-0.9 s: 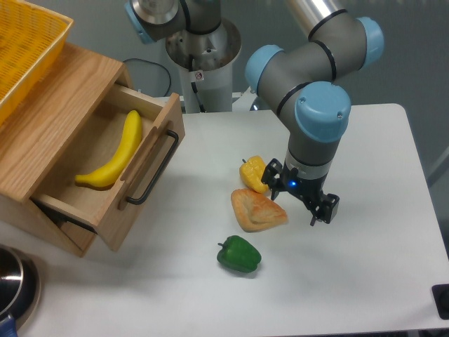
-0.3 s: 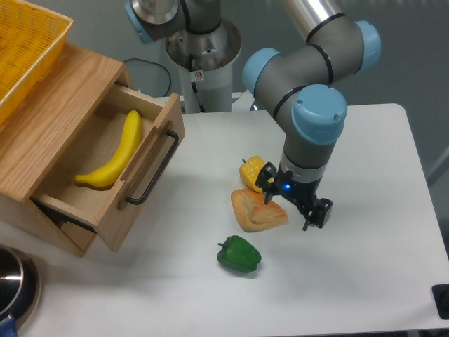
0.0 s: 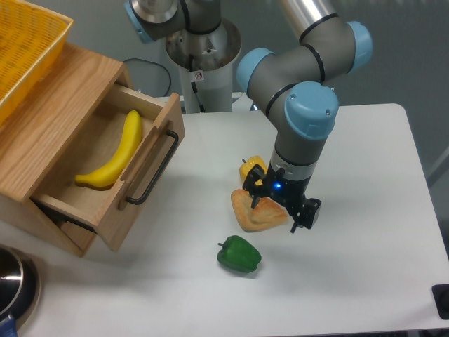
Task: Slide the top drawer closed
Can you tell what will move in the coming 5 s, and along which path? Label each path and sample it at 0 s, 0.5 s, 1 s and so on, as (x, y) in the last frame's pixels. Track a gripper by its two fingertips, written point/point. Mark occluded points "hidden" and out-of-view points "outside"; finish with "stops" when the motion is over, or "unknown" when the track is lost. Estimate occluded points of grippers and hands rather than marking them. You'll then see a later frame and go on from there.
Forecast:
wooden drawer with black handle: (110, 163) (110, 163) (110, 163) (110, 163) (110, 163) (110, 163) (103, 160) (88, 153) (75, 148) (63, 143) (58, 141)
yellow banana: (116, 155) (116, 155) (116, 155) (116, 155) (116, 155) (116, 155) (110, 153) (95, 148) (85, 143) hidden hidden
gripper: (292, 230)/(256, 207) (280, 222)/(241, 203) (251, 219)/(212, 204) (205, 206)/(198, 203) (173, 178)/(173, 178) (171, 173)/(171, 173) (162, 167)/(162, 167) (144, 165)/(144, 165) (130, 163)/(130, 163) (112, 159)/(112, 159) (105, 158)/(105, 158)

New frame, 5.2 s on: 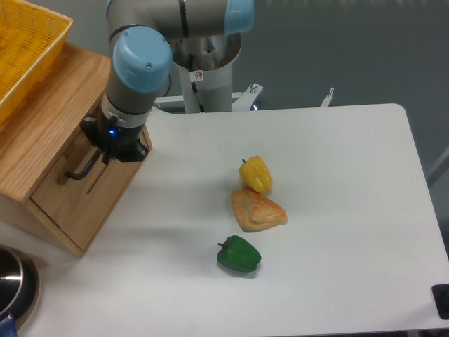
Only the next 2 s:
gripper: (107, 160)/(105, 159) (190, 183)/(153, 164) (270, 193)/(228, 180) (345, 187)/(306, 172) (397, 179)/(365, 155)

